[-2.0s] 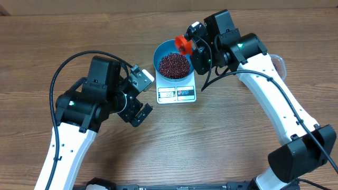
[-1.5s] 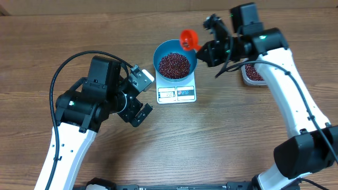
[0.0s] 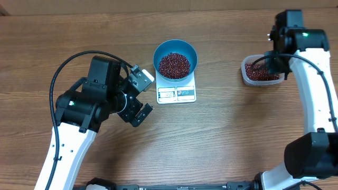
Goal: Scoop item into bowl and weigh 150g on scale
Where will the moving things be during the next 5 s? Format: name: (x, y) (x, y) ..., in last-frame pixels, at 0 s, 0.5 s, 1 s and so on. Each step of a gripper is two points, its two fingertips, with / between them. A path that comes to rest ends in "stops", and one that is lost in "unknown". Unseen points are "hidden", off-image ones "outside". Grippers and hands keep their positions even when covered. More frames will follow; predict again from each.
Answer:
orange scoop with blue handle tip: hidden (309, 58) (281, 82) (252, 108) (248, 116) (253, 118) (258, 116) stops
robot's left gripper: (129, 88)/(150, 109) (129, 88)/(150, 109) (129, 88)/(150, 109) (129, 87)/(150, 109) (129, 87)/(150, 109) (129, 87)/(150, 109) (129, 87)/(150, 109) (129, 87)/(150, 109) (128, 86)/(149, 108) (127, 86)/(148, 108) (125, 66)/(148, 87)
robot's right gripper: (280, 67)/(280, 67) (286, 69)/(286, 69) (275, 100)/(275, 100) (242, 117)/(242, 117) (242, 121)/(244, 124) (246, 115)/(257, 132) (279, 107)/(299, 126) (284, 65)/(304, 80) (287, 20)/(304, 6) (255, 25)/(264, 4) (241, 53)/(245, 26)

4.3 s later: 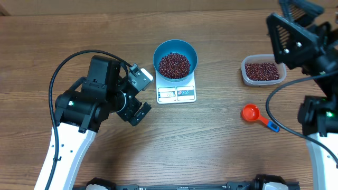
robot's left gripper: (127, 86)/(148, 108) (127, 79)/(149, 101) (107, 53)/(134, 71) (64, 58)/(99, 71) (48, 91)/(91, 102) (45, 99)/(89, 105) (37, 139)/(85, 138) (41, 164)/(87, 158) (43, 168)/(87, 160) (48, 139)/(88, 132) (59, 119)/(93, 112)
robot's right gripper: (268, 18)/outside (244, 45)/(249, 20) (240, 57)/(243, 29) (243, 67)/(246, 34) (242, 66)/(246, 34) (245, 83)/(249, 45) (245, 85)/(249, 48) (246, 92)/(250, 52) (246, 95)/(251, 54) stops

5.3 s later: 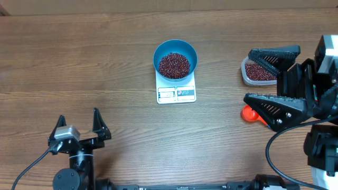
robot's left gripper: (64, 116)/(96, 109) (71, 113)/(101, 106) (79, 114)/(106, 108) stops
robot's right gripper: (246, 95)/(251, 54) (247, 98)/(251, 56) (247, 98)/(251, 56) (248, 106)/(253, 61) (251, 128)/(257, 77) (258, 154)/(274, 95) (280, 110)/(296, 67) (267, 79)/(296, 51) (256, 50)/(281, 40) (249, 85)/(284, 66) (241, 108)/(275, 94)

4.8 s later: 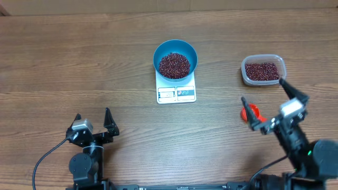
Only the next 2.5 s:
robot's right gripper: (243, 100)/(277, 82) (248, 105)/(281, 98) (245, 105)/(275, 101) (245, 107)/(274, 103) stops

